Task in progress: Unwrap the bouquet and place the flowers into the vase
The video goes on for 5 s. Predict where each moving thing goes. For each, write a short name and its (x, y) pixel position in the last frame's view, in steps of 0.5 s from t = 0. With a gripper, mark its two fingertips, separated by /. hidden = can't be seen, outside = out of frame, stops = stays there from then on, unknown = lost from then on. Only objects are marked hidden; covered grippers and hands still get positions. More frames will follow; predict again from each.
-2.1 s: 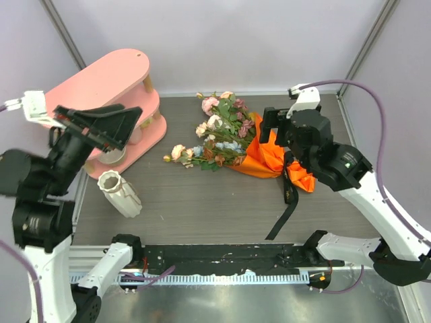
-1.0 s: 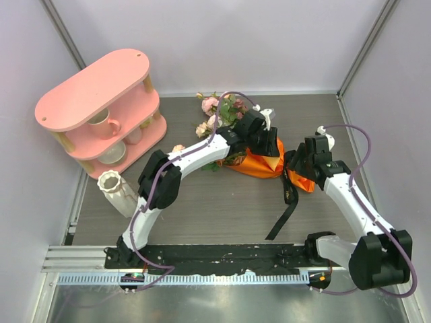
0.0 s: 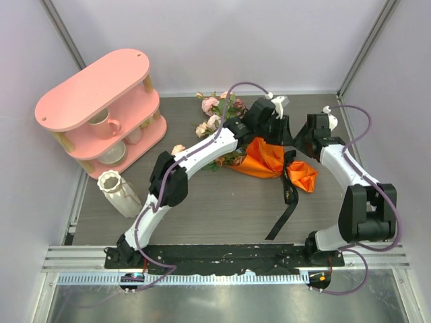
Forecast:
black ribbon: (289, 196) (289, 196) (288, 193) (287, 188) (286, 172) (285, 162) (281, 176) (281, 176) (281, 174) (278, 164) (268, 172)
robot's left gripper: (289, 140)/(294, 141) (266, 163)/(269, 163) (265, 163)/(268, 164) (264, 164)/(266, 164) stops
robot's right gripper: (294, 144)/(302, 150) (287, 155)/(295, 160) (291, 151)/(291, 151) (296, 139)/(296, 139) (316, 94)/(316, 94) (296, 85)/(311, 92) (293, 150)/(300, 152) (287, 160)/(293, 162) (289, 160)/(289, 160) (279, 152)/(279, 152) (257, 197)/(262, 198)

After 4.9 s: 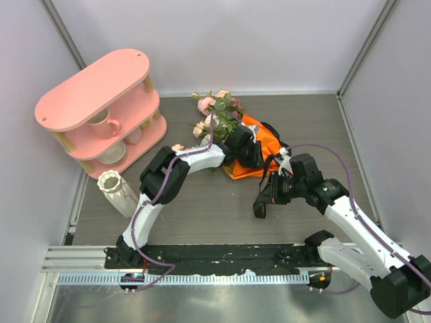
black ribbon: (268, 171) (265, 183) stops
robot's right gripper: (256, 200)/(258, 200) (286, 155)/(293, 159) (286, 160)/(289, 162) (293, 160)/(296, 161) (287, 155)/(289, 155) (285, 159)/(289, 160) (286, 154)/(286, 154) (294, 141)/(295, 142) (285, 164)/(288, 165) (282, 162)/(286, 164) (283, 158)/(286, 159)

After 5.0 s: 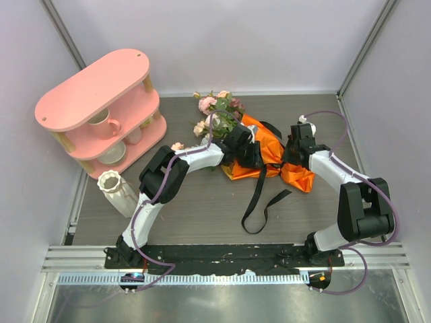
black ribbon: (264, 180) (264, 180) (265, 179) (265, 179) (265, 179) (266, 179) (267, 179) (269, 178) (284, 158) (313, 127) (330, 100)
robot's right gripper: (283, 158)/(286, 159) (284, 160)/(284, 160) (290, 153)/(290, 153) (282, 147)/(287, 148) (284, 153)/(289, 154) (288, 152)/(294, 154) (291, 156)/(295, 157) (300, 152)/(300, 152) (320, 121)/(320, 121) outside outside

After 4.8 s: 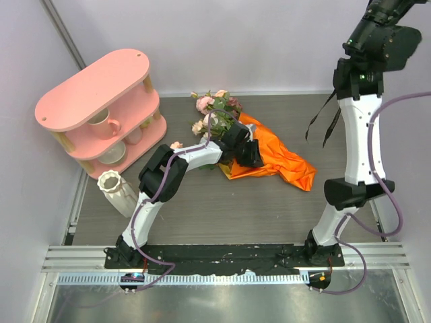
black ribbon: (335, 108) (323, 91) (323, 95) (322, 99) (321, 104) (320, 109) (325, 109) stops
robot's left gripper: (259, 164)/(264, 164) (259, 164)/(265, 164) (260, 164)/(265, 163) (261, 164)/(267, 163) (261, 164)/(267, 164) (261, 164)/(275, 164) (233, 149)/(248, 153) (183, 194)/(194, 200) (197, 192)/(212, 195) (214, 178)/(231, 181) (237, 148)/(252, 151)
robot's right gripper: outside outside outside (345, 50)/(345, 50) (347, 63)/(347, 63) (326, 73)/(338, 85) (266, 109)/(284, 118) (248, 189)/(265, 190) (281, 135)/(299, 142) (283, 121)/(302, 129) (285, 133)/(304, 141)

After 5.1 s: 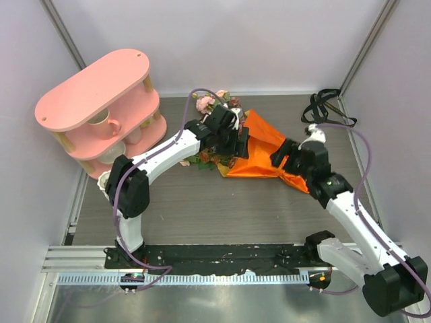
orange wrapping paper: (271, 153) (274, 153) (286, 140) (282, 147) (283, 164) (284, 169) (295, 170) stops
pink rose stem: (219, 114) (219, 114) (219, 114) (219, 114) (219, 114) (219, 114) (219, 114) (219, 114) (219, 112) (220, 110) (227, 97)
robot's left gripper: (233, 153)/(249, 156) (239, 145)/(254, 146) (245, 139)/(262, 139) (256, 177)/(263, 177) (241, 209)/(253, 215) (256, 184)/(267, 188) (243, 198)/(256, 201) (235, 192)/(250, 197) (232, 190)/(247, 195) (228, 189)/(244, 195) (226, 182)/(243, 187)
robot's right gripper: (271, 156)/(288, 162) (279, 139)/(294, 149) (286, 124)/(301, 133) (290, 126)/(306, 135) (266, 139)/(282, 146) (283, 161)/(295, 168) (304, 154)/(316, 162) (272, 140)/(280, 136) (269, 148)/(274, 144) (268, 149)/(268, 149) (272, 131)/(273, 130)

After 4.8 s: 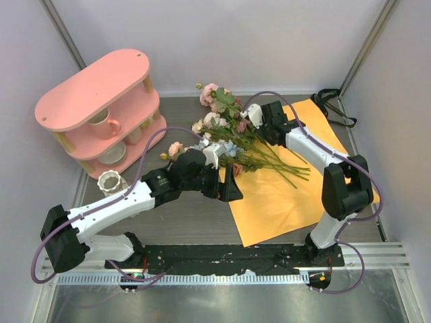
pink rose stem: (225, 106) (231, 77) (209, 80) (214, 69) (67, 93) (17, 109) (22, 105) (28, 100) (39, 109) (44, 124) (46, 120)
robot's left gripper: (226, 189)/(243, 195) (210, 133)/(224, 127) (224, 114)/(234, 103) (243, 111)/(243, 111) (106, 104)/(107, 104) (52, 122)/(53, 122) (30, 118)/(30, 118) (68, 122)/(68, 121) (84, 146)/(85, 146) (90, 165)/(96, 162) (84, 176)/(110, 159)
robot's right gripper: (272, 137)/(272, 136) (263, 131)/(264, 130) (257, 150)/(257, 149) (251, 165)/(264, 153) (252, 167)/(267, 156) (251, 168)/(266, 159) (251, 168)/(266, 158) (252, 169)/(266, 159) (252, 171)/(266, 162) (251, 171)/(265, 163) (250, 170)/(265, 165)

